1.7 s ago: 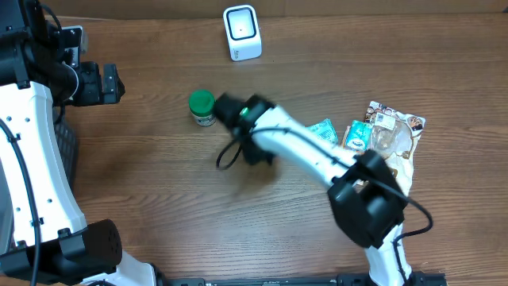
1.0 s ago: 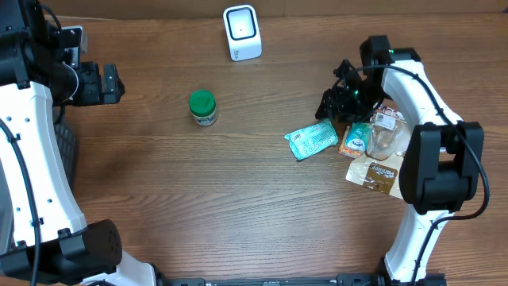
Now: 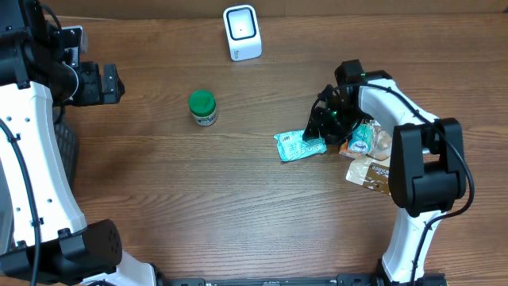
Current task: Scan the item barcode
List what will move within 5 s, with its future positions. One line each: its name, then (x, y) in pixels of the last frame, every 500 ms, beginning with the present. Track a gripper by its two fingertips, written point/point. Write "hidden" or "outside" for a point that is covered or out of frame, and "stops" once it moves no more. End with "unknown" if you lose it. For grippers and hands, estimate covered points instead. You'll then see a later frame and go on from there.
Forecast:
teal wipes packet: (300, 145) (282, 147) (264, 148) (276, 103) (282, 91) (286, 85) hidden hidden hidden (242, 16) (244, 13)
robot's right gripper: (305, 138)/(318, 142) (286, 144)/(290, 145) (276, 143)/(276, 143) (287, 95)/(288, 95) (295, 95)/(295, 95) (306, 58)/(307, 58) outside outside (249, 3)/(249, 2) (241, 13)/(242, 12) (244, 11)/(244, 10)

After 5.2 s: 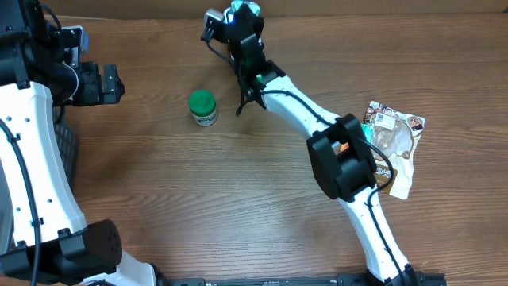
teal wipes packet: (245, 12) (256, 26) (337, 112) (374, 136) (392, 147) stops
robot's left gripper: (70, 96)/(118, 90) (70, 96)/(118, 90) (70, 96)/(118, 90) (70, 96)/(118, 90) (70, 96)/(118, 90) (70, 96)/(118, 90) (70, 96)/(118, 90) (75, 80)/(122, 72) (151, 75)/(180, 73) (187, 93)/(215, 93) (190, 103)/(216, 104)
robot's right gripper: (247, 8)/(247, 7) (280, 31)/(281, 30) (350, 106)/(351, 105) (381, 121)/(410, 135) (348, 115)/(378, 128) (282, 112)/(314, 119) (282, 124)/(313, 134) (278, 122)/(312, 129) (281, 119)/(315, 127) stops

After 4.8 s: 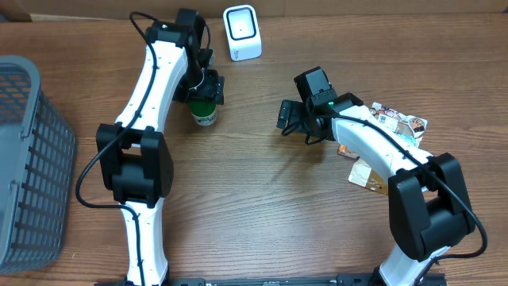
small jar with green lid: (202, 108) (202, 108) (202, 113) (202, 125) (241, 127) (252, 133) (245, 132) (245, 132) hidden (246, 132) (248, 130)
robot's left gripper: (191, 100)/(218, 101) (189, 102)/(215, 104) (192, 100)/(212, 101) (193, 121)/(211, 118) (235, 128)/(250, 119) (227, 141)/(259, 125) (183, 102)/(219, 82) (83, 87)/(118, 52) (78, 88)/(113, 53) stops
robot's right gripper: (283, 119)/(317, 126) (283, 119)/(317, 127) (283, 119)/(317, 126) (283, 119)/(317, 127) (283, 119)/(317, 127) (285, 119)/(319, 127) (280, 129)/(315, 127) (243, 119)/(271, 95) (230, 142)/(251, 111) (228, 142)/(249, 113) (236, 135)/(256, 109)

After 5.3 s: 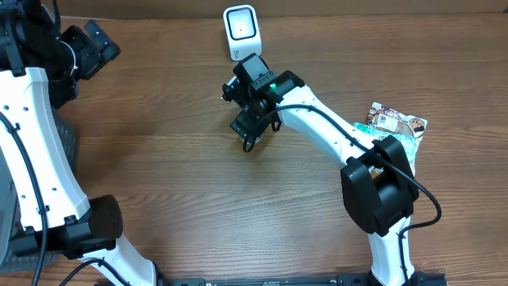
small jar with green lid: (251, 128) (251, 128) (251, 128) (251, 128) (255, 111) (261, 88) (262, 82) (263, 76) (266, 56) hidden (235, 4)
robot's right gripper: (242, 133)/(261, 109) (242, 136)/(260, 114) (241, 136)/(259, 114) (243, 132)/(256, 116) (237, 117)/(258, 113) (264, 71)/(276, 89) (266, 64)/(274, 86) (259, 74)/(271, 87) (260, 45)/(281, 44) outside (228, 12)/outside

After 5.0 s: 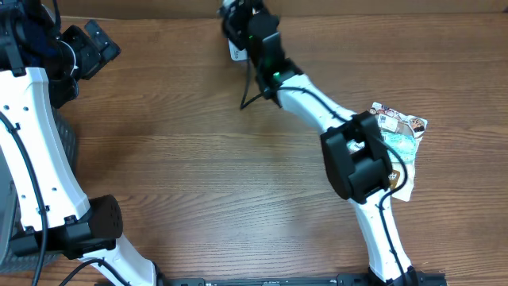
teal wipes packet: (392, 147) (392, 147) (392, 147) (392, 147) (392, 147) (392, 147) (392, 147) (405, 147) (411, 147) stops
small jar with green lid: (235, 4) (238, 4) (242, 5) (238, 7) hidden (285, 137) (317, 146) (348, 142) (357, 140) stops
beige and brown snack pouch: (389, 151) (389, 151) (389, 151) (389, 151) (389, 151) (389, 151) (389, 151) (402, 151) (407, 152) stops
small teal tissue pack: (360, 138) (360, 138) (360, 138) (360, 138) (360, 138) (360, 138) (360, 139) (375, 137) (381, 136) stops
small orange packet: (350, 142) (350, 142) (350, 142) (350, 142) (350, 142) (350, 142) (351, 142) (369, 140) (375, 138) stops
robot's right gripper: (228, 12)/outside (230, 16)/outside (238, 16)/(254, 1) (232, 19)/(248, 4) (242, 27)/(265, 14) (264, 120)/(286, 110) (313, 144)/(335, 140) (343, 134)/(366, 136) (341, 126)/(379, 130) (381, 104)/(433, 110) (408, 165)/(465, 168)

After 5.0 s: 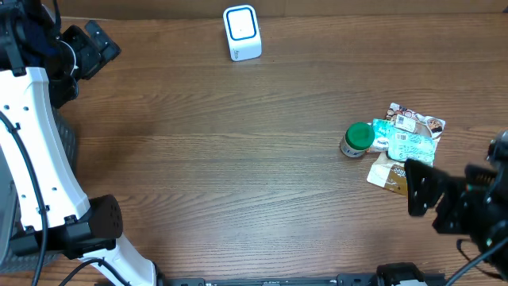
robot's left gripper: (78, 87)/(114, 53) (78, 87)/(114, 53) (78, 88)/(113, 53) (78, 88)/(114, 53) (78, 88)/(114, 53) (78, 88)/(114, 53) (78, 88)/(114, 53) (79, 110)/(118, 74) (90, 181)/(135, 153) (111, 150)/(162, 152) (131, 160)/(177, 166)
robot's right gripper: (408, 165)/(465, 168) (414, 150)/(472, 156) (391, 136)/(439, 137) (369, 150)/(410, 149) (358, 160)/(397, 158) stops

